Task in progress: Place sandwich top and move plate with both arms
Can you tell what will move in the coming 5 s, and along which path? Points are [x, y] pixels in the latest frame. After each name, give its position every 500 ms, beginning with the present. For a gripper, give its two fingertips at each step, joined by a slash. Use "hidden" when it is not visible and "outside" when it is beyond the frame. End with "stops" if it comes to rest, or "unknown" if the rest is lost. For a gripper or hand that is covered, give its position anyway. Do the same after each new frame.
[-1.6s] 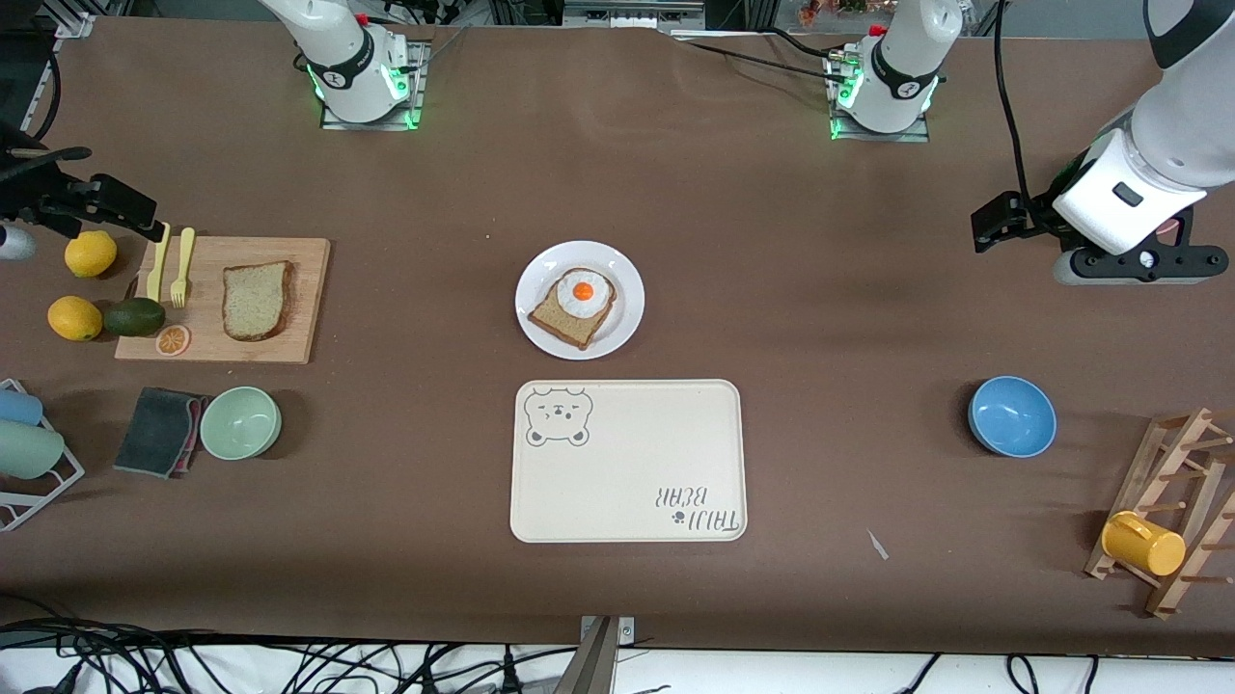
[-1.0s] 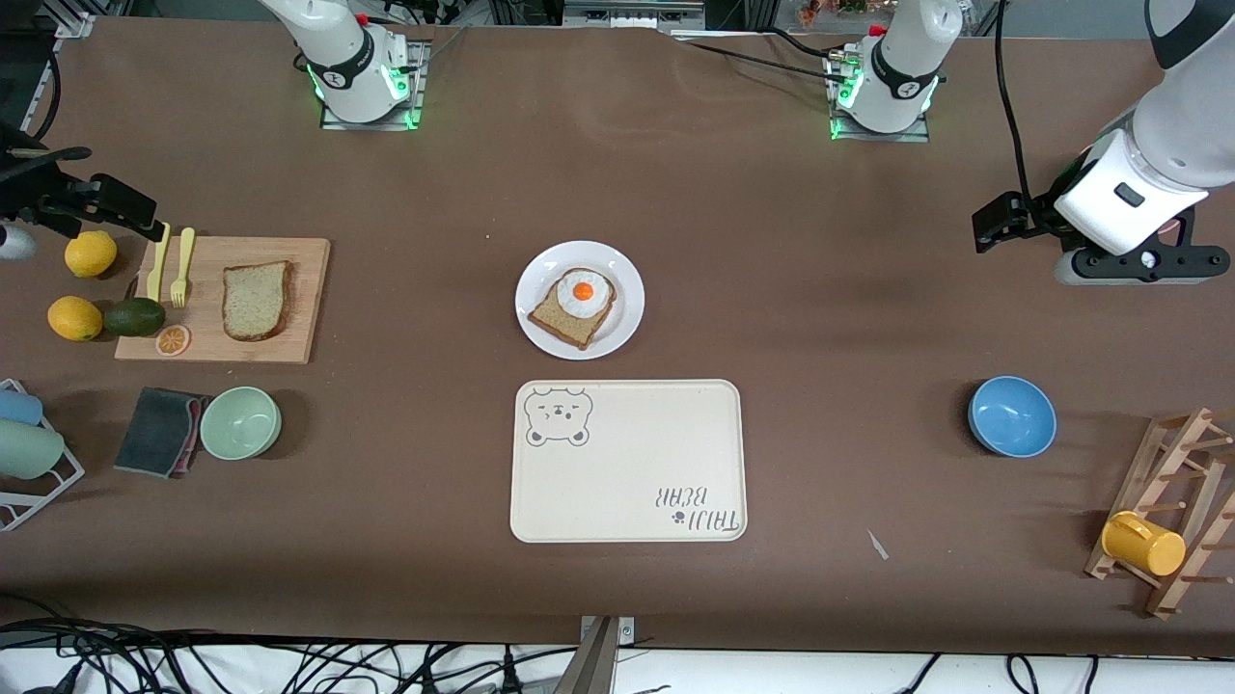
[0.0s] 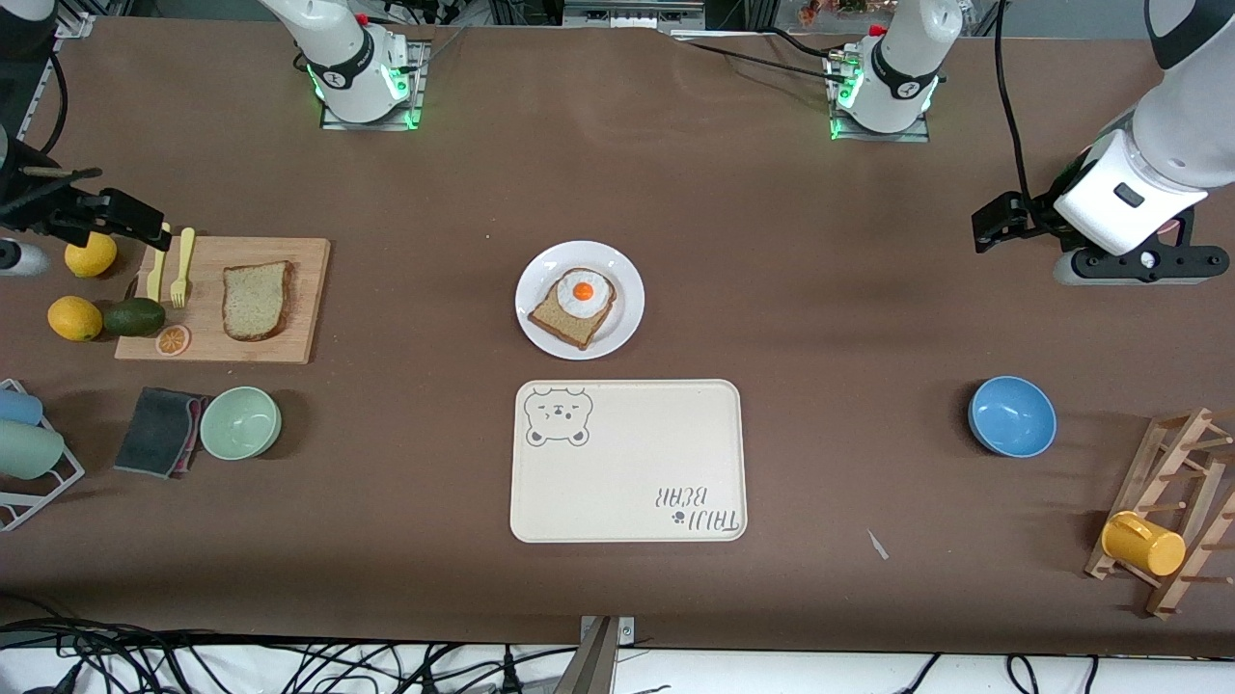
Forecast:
plain bread slice: [255, 301] [255, 301] [255, 301] [255, 301] [255, 301] [255, 301] [255, 301] [255, 301] [257, 301] [291, 297] [349, 292]
robot's right gripper: [90, 239]/[164, 243] [83, 244]/[160, 250] [138, 278]/[208, 281] [202, 286]/[263, 291] [241, 296]/[285, 299] [258, 304]/[294, 305] [257, 309]/[286, 310] [272, 309]/[277, 310] [268, 311]/[271, 311] [270, 313]/[273, 314] [351, 311]/[353, 311]

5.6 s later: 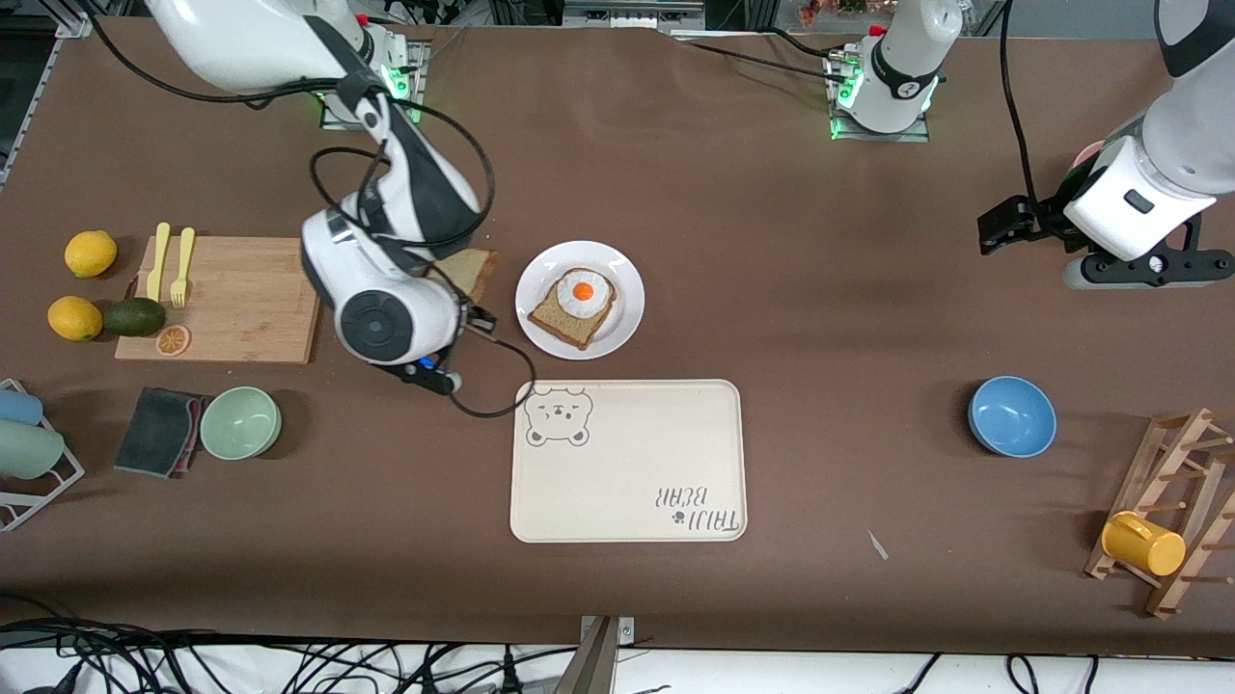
plain bread slice: [453, 283] [543, 291] hidden hidden [571, 285] stops
robot's left gripper: [984, 246]/[1062, 244] [984, 246]/[1061, 244] [984, 246]/[1061, 244] [984, 246]/[1061, 244] [984, 246]/[1061, 244] [983, 246]/[1061, 245] [961, 275]/[1035, 274] [906, 316]/[971, 318] [829, 335]/[886, 340] [756, 333]/[804, 333] [688, 321]/[727, 319]
robot's right gripper: [466, 304]/[468, 305] [566, 290]/[567, 292] [575, 300]/[576, 301] [582, 303]/[586, 306] [549, 309]/[587, 332] [436, 321]/[495, 341] [279, 331]/[347, 334] [210, 323]/[275, 323] [131, 279]/[197, 278] [99, 243]/[171, 241] [85, 242]/[159, 240]

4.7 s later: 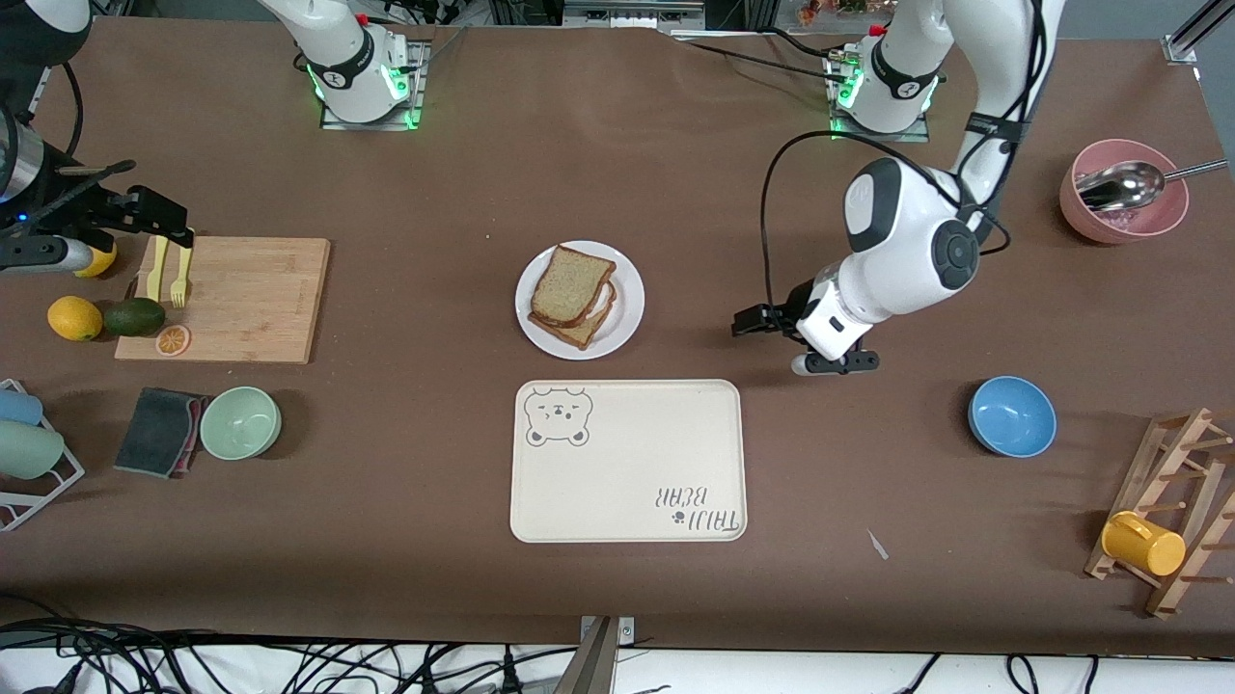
robot's left gripper: [732, 330]/[778, 329] [669, 316]/[704, 315] [637, 304]/[670, 304] [619, 300]/[652, 301] [618, 302]/[644, 303] [619, 303]/[638, 304] [620, 303]/[635, 305] [622, 304]/[632, 305] stops
robot's right gripper: [113, 245]/[186, 241] [80, 240]/[156, 239] [84, 238]/[159, 236] [92, 228]/[166, 226] stops

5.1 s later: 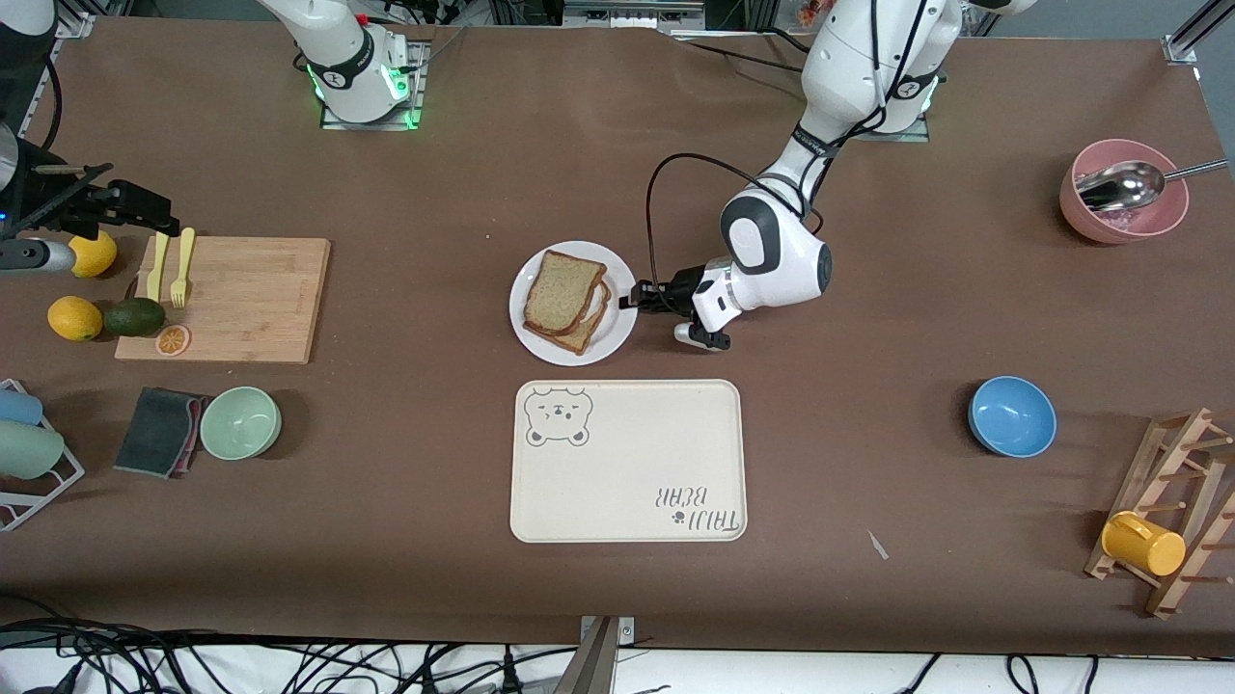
plain bread slice: [563, 291] [560, 293] [560, 295] [567, 307] [580, 341] [600, 388] [612, 415] [615, 423] [619, 431] [622, 439] [625, 447]
white round plate: [573, 303] [569, 303] [570, 307] [576, 318] [590, 352] [611, 398] [624, 422] [628, 430] [632, 438] [636, 446] [639, 453]
bread slice with egg topping: [567, 314] [565, 314] [565, 317] [571, 329] [584, 363] [605, 409] [618, 434] [622, 441] [626, 448] [631, 456] [635, 463]
fried egg: [577, 299] [575, 299] [575, 303] [581, 315] [594, 349] [614, 395] [627, 420] [631, 427] [634, 435] [638, 443] [641, 451]
robot's left gripper: [619, 304]/[622, 305] [617, 302]/[618, 303] [611, 300]/[612, 301] [617, 307]/[618, 308] [645, 349]/[646, 350] [657, 389]/[658, 389] [677, 415]/[678, 416] [679, 423]/[680, 423] [679, 424]/[680, 424] [684, 436]/[685, 436] [681, 436]/[689, 437]

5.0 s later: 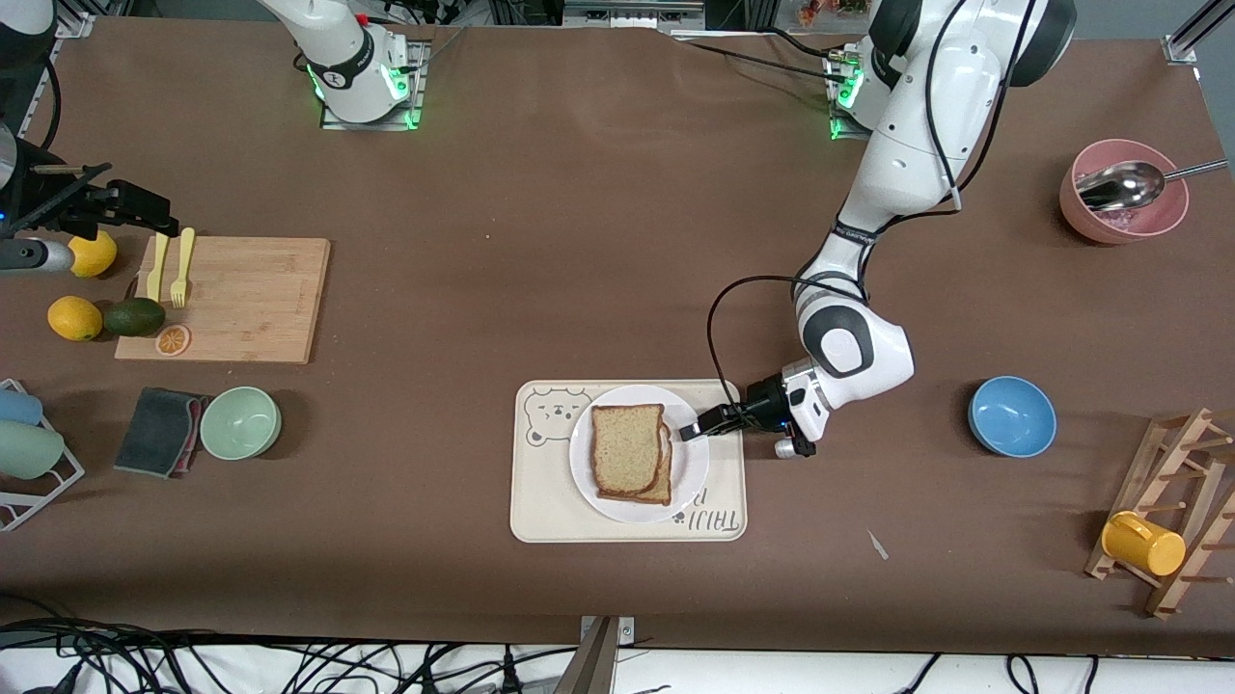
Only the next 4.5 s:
robot's left gripper: [681, 436]/[688, 437] [684, 437]/[694, 439] [704, 428]/[715, 431] [741, 400]/[755, 404] [781, 367]/[816, 377] [848, 323]/[899, 339] [931, 276]/[995, 290] [996, 222]/[1074, 228] [1008, 206]/[1087, 208] [1016, 206]/[1095, 206]
robot's right gripper: [99, 232]/[173, 230] [99, 232]/[173, 230] [99, 232]/[173, 230] [99, 232]/[173, 230] [99, 233]/[172, 230] [98, 233]/[172, 230] [98, 233]/[172, 231] [79, 242]/[156, 240] stops

